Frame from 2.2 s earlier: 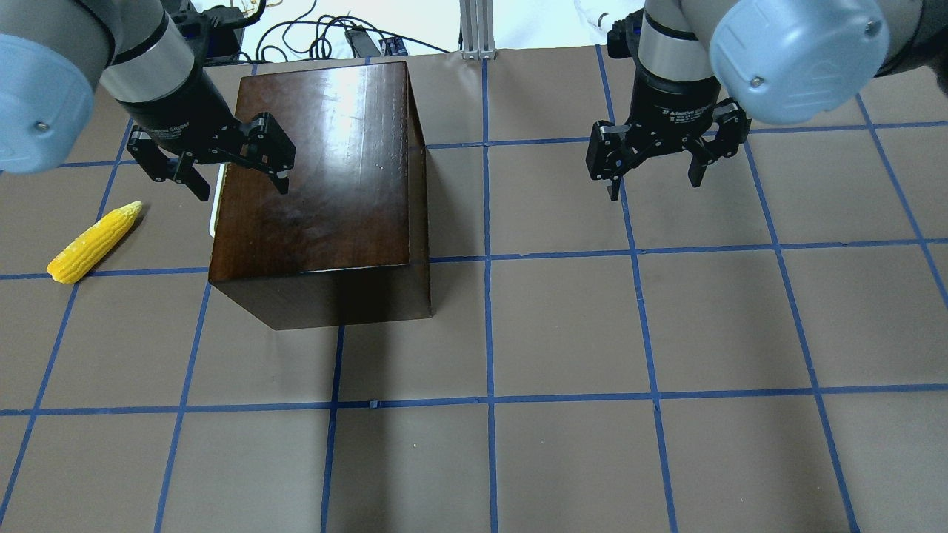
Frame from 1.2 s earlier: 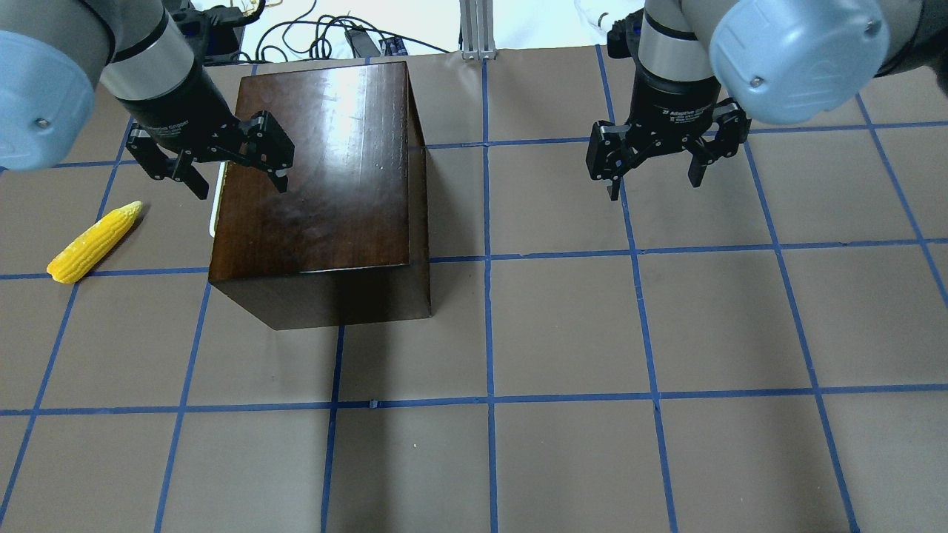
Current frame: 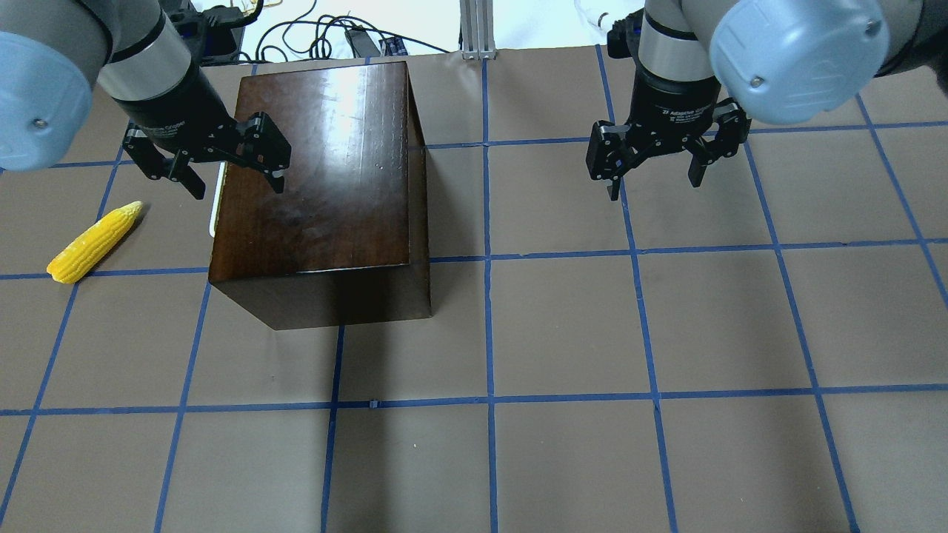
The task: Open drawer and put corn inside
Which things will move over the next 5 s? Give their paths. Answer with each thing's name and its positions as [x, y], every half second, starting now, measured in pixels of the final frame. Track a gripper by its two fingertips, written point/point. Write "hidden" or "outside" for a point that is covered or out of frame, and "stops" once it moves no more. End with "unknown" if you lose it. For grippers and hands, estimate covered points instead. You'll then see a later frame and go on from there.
robot's left gripper: [207, 193]/[279, 187] [181, 181]/[253, 171] [125, 168]/[195, 153] [93, 169]/[155, 155] [110, 172]/[164, 161] [133, 176]/[182, 164] [154, 185]/[198, 172] [173, 198]/[214, 184] [184, 205]/[224, 190] [193, 208]/[232, 193] [198, 212]/[236, 197]

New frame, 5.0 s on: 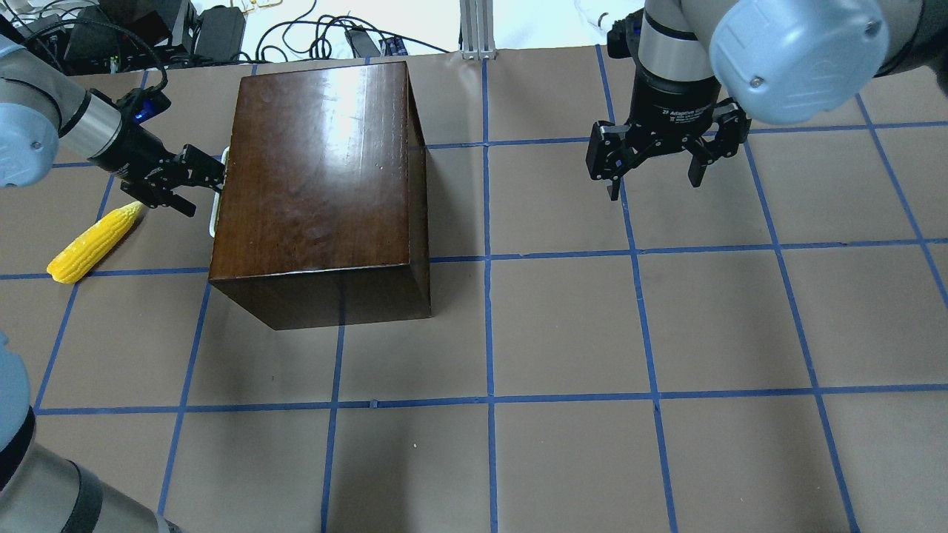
wooden drawer with white handle: [299, 195] [299, 195] [299, 195] [298, 195] [287, 196] [276, 196] [264, 197] [256, 197] [245, 198] [233, 199] [225, 200]
robot's left gripper: [198, 212]/[236, 197] [200, 217]/[238, 201] [199, 218]/[236, 203] [192, 219]/[231, 205] [182, 217]/[221, 204] [173, 216]/[212, 205] [160, 218]/[199, 209] [151, 214]/[191, 205] [139, 214]/[178, 206] [124, 215]/[164, 209] [113, 215]/[153, 211]

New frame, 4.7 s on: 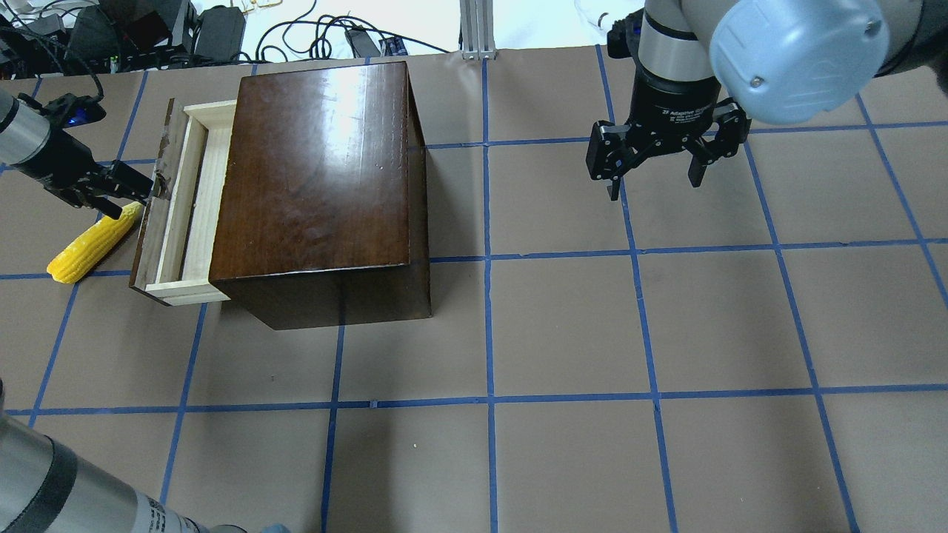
yellow corn cob: [93, 243] [93, 243] [93, 243] [93, 243] [93, 243] [93, 243] [93, 243] [93, 243] [93, 243] [83, 232] [49, 191]
robot's left gripper: [118, 215]/[158, 209] [112, 215]/[152, 211] [105, 210]/[145, 206] [65, 190]/[108, 193] [33, 205]/[70, 217] [40, 218]/[70, 242] [60, 233]/[85, 261] [66, 241]/[89, 268] [74, 250]/[92, 270] [68, 246]/[79, 257] [32, 209]/[47, 218]

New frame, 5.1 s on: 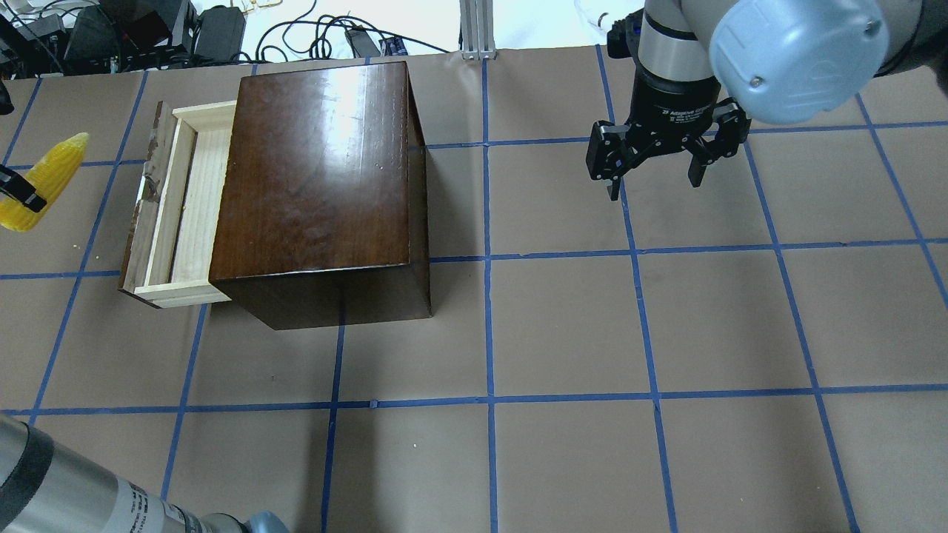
yellow corn cob: [41, 182] [74, 159] [107, 135] [158, 149] [178, 175] [189, 182] [205, 182] [203, 187] stops
robot's left gripper: [27, 201]/[43, 209] [29, 175]/[43, 177] [87, 154]/[104, 153] [152, 168]/[168, 165] [174, 196]/[190, 193] [182, 203]/[197, 201] [201, 200]/[213, 197] [188, 203]/[219, 197] [164, 193]/[213, 183] [125, 164]/[182, 155] [141, 138]/[204, 135]

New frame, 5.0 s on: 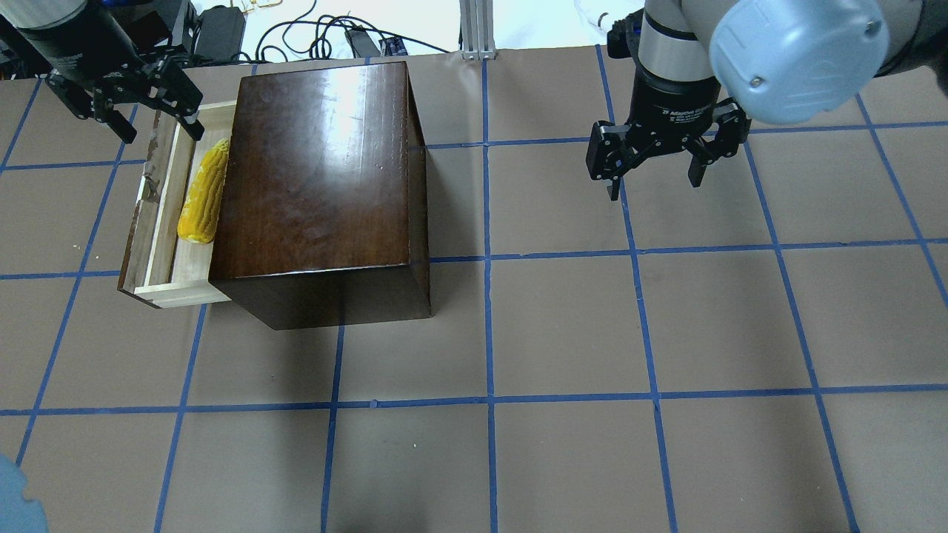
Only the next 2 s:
robot's left gripper: [137, 139]/[200, 136] [199, 137]/[267, 134] [229, 175]/[298, 172] [230, 197]/[302, 194] [226, 202]/[299, 198]

